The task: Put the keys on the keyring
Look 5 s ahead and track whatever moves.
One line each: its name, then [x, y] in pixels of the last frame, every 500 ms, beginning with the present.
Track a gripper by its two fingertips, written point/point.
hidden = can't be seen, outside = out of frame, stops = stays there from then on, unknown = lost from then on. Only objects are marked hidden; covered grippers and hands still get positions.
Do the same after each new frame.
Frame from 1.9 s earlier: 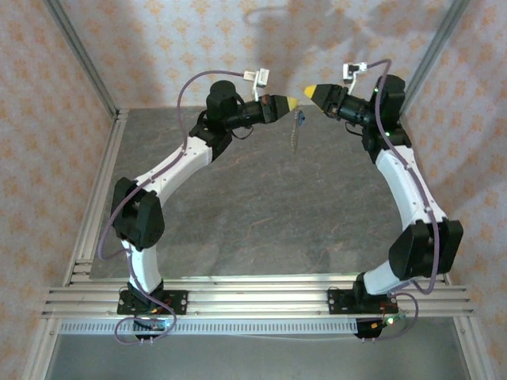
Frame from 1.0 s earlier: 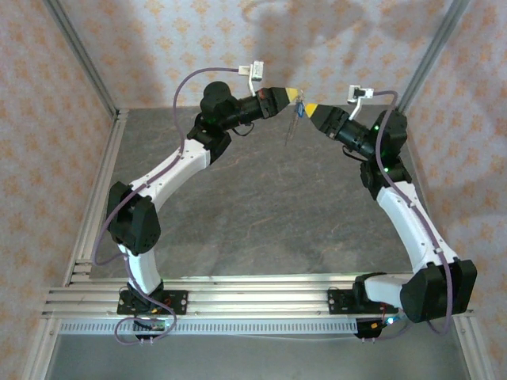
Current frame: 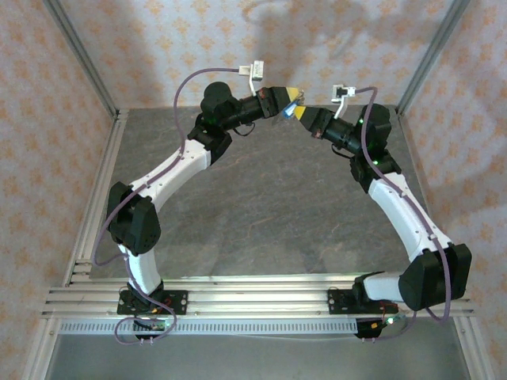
metal keyring plate with small rings: [286, 111] [286, 109] [289, 114] [291, 118] [292, 123] [294, 130] [298, 139] [296, 138] [295, 137] [298, 138] [302, 140]
key with blue tag: [292, 107] [289, 108] [293, 107] [297, 106] [299, 108] [301, 114] [306, 122] [305, 122] [304, 122] [306, 118] [309, 115]
robot's left gripper: [297, 91]/[297, 91] [296, 90]/[296, 90] [294, 89]/[294, 89] [297, 92]/[297, 92] [299, 96]/[299, 96] [300, 104]/[300, 104] [300, 108]/[300, 108] stops
robot's right gripper: [296, 110]/[296, 110] [293, 111]/[293, 111] [291, 108]/[291, 108] [305, 108]/[305, 108] [304, 107]/[304, 107] [309, 122]/[309, 122] [313, 122]/[313, 122] [307, 120]/[307, 120] [312, 121]/[312, 121] [316, 115]/[316, 115] [312, 116]/[312, 116]

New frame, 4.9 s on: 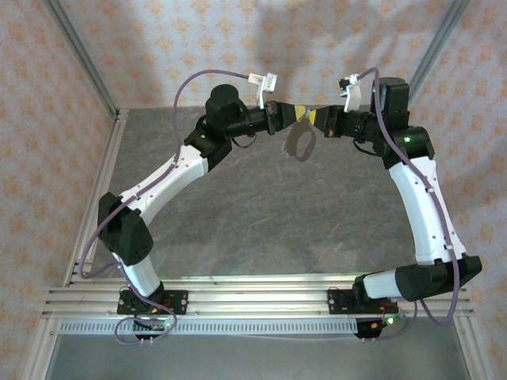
metal keyring plate with small rings: [300, 139] [308, 140] [314, 139] [324, 134] [315, 140] [309, 160] [303, 181] [295, 196] stops
key with blue tag: [308, 115] [312, 114] [316, 114] [322, 119] [316, 131] [303, 161] [290, 187] [277, 203] [265, 210] stops
robot's left gripper: [303, 109]/[303, 109] [303, 109]/[303, 109] [302, 110]/[305, 112] [285, 109]/[296, 111] [259, 114]/[273, 114] [256, 122]/[270, 120] [255, 129]/[269, 126] [254, 129]/[268, 126] [253, 128]/[267, 124] [187, 145]/[216, 140] [136, 176]/[166, 167]
robot's right gripper: [311, 116]/[311, 116] [317, 115]/[317, 115] [323, 111]/[323, 111] [327, 116]/[327, 116] [321, 129]/[321, 129] [309, 162]/[309, 162] [300, 192]/[300, 192] [278, 205]/[279, 205] [273, 181]/[287, 185] [322, 148]/[348, 159] [355, 162]/[382, 175]

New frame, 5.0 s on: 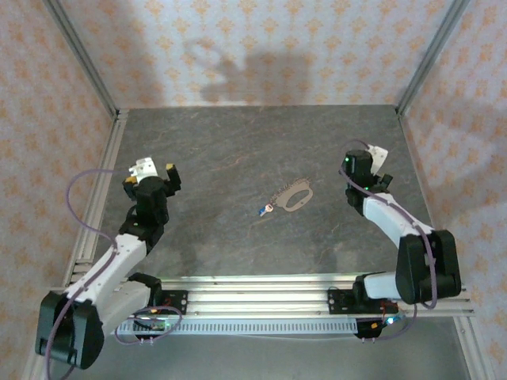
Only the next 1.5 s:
robot's left gripper: [136, 175]/[166, 166] [138, 185]/[166, 177] [150, 180]/[178, 176] [152, 179]/[179, 176]
robot's right gripper: [355, 162]/[382, 175] [351, 175]/[378, 185] [347, 173]/[373, 181] [346, 172]/[373, 180]

